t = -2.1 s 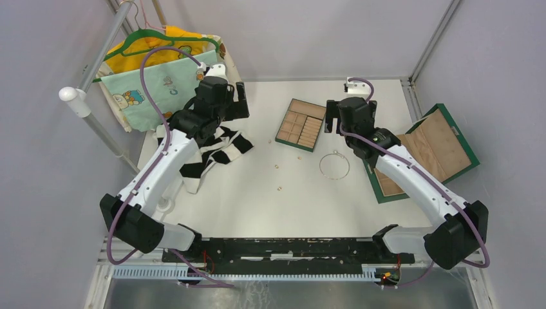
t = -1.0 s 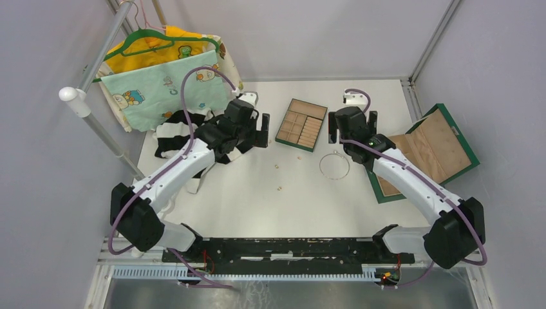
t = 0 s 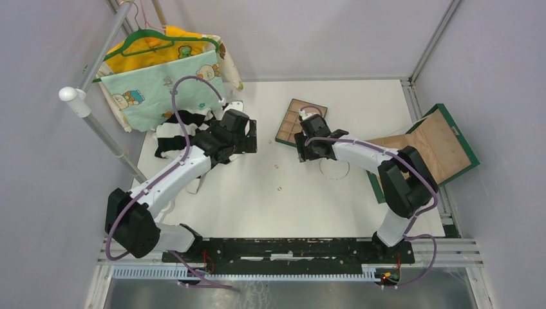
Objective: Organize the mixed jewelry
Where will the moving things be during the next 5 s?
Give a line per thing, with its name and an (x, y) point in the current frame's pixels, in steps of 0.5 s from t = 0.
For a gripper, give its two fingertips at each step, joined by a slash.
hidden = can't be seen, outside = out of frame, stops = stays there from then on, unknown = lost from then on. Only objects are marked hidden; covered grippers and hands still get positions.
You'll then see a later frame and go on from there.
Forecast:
robot's left gripper: (227, 143)/(251, 143) (238, 139)/(261, 139) (255, 143)/(274, 145) (262, 140)/(273, 141) (266, 140)/(271, 140) (266, 140)/(271, 140) (267, 140)/(270, 141) (268, 141)/(269, 141) (261, 137)/(261, 137) (265, 137)/(271, 137) (266, 141)/(272, 141)
robot's right gripper: (301, 157)/(314, 154) (300, 152)/(314, 148) (324, 136)/(341, 134) (328, 140)/(345, 138) stops

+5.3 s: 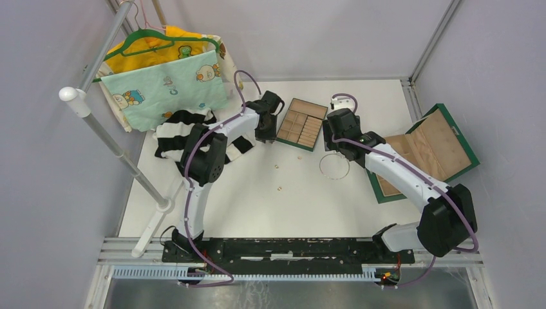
robot's left gripper: (266, 141)/(271, 142) (269, 141)/(272, 142) (269, 140)/(273, 141) (269, 139)/(271, 139) (270, 139)/(270, 139) (267, 137)/(267, 137) (265, 133)/(271, 132) (273, 134)/(284, 132) (263, 133)/(278, 133) (268, 143)/(282, 144) (266, 141)/(277, 142)

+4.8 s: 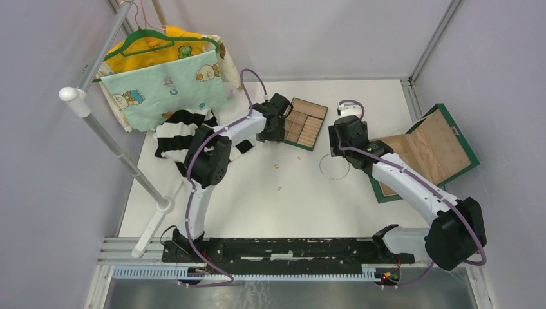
robot's left gripper: (265, 141)/(278, 142) (268, 141)/(275, 142) (269, 140)/(272, 141) (270, 141)/(272, 141) (270, 142)/(271, 142) (267, 139)/(267, 139) (268, 126)/(275, 124) (265, 128)/(274, 124) (222, 127)/(238, 123) (214, 134)/(230, 129) (200, 135)/(216, 129)
robot's right gripper: (337, 146)/(354, 144) (337, 146)/(354, 144) (337, 146)/(354, 144) (337, 146)/(354, 144) (336, 147)/(354, 144) (336, 147)/(354, 144) (333, 147)/(350, 145) (323, 149)/(339, 147) (281, 139)/(294, 138) (270, 140)/(283, 139) (271, 143)/(285, 142)

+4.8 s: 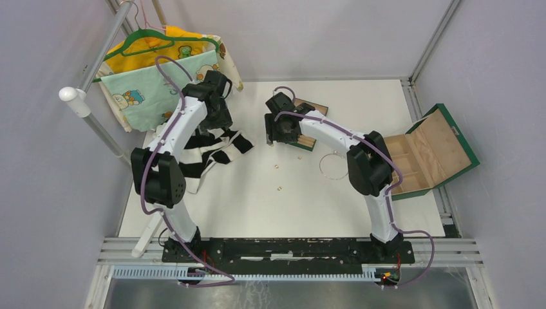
robot's left gripper: (209, 134)/(225, 128) (196, 138)/(212, 132) (194, 139)/(210, 134) (199, 140)/(215, 135) (202, 141)/(218, 135) (203, 142)/(219, 137) stops
robot's right gripper: (270, 142)/(284, 142) (267, 142)/(281, 141) (265, 142)/(278, 141) (269, 144)/(278, 142) (267, 144)/(274, 142) (268, 148)/(274, 145) (269, 146)/(274, 144) (270, 144)/(272, 143) (272, 144)/(273, 143) (285, 150)/(287, 149) (282, 143)/(283, 143)

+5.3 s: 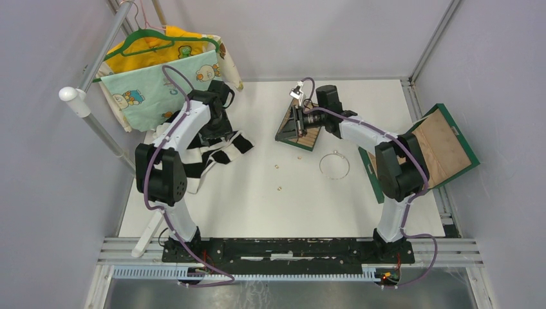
robot's left gripper: (209, 145)/(225, 140) (212, 143)/(228, 138) (215, 139)/(232, 134) (220, 139)/(236, 134) (221, 139)/(237, 135) (228, 139)/(244, 135) stops
robot's right gripper: (276, 139)/(277, 139) (276, 129)/(277, 129) (287, 120)/(288, 120) (285, 128)/(287, 128) (280, 131)/(287, 130) (294, 144)/(301, 142) (279, 170)/(287, 165) (274, 163)/(283, 160) (278, 165)/(287, 162) (286, 169)/(295, 164) (284, 166)/(294, 161)

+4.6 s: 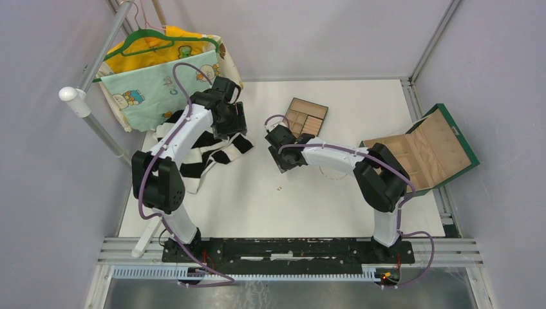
robot's right gripper: (285, 167)/(295, 161) (287, 171)/(296, 165) (281, 166)/(291, 162) (286, 164)/(294, 164) (288, 167)/(295, 167) (291, 168)/(295, 168) (295, 166)/(297, 166) (300, 149)/(302, 149) (287, 133)/(288, 134) (283, 121)/(285, 121) (284, 121)/(285, 121)

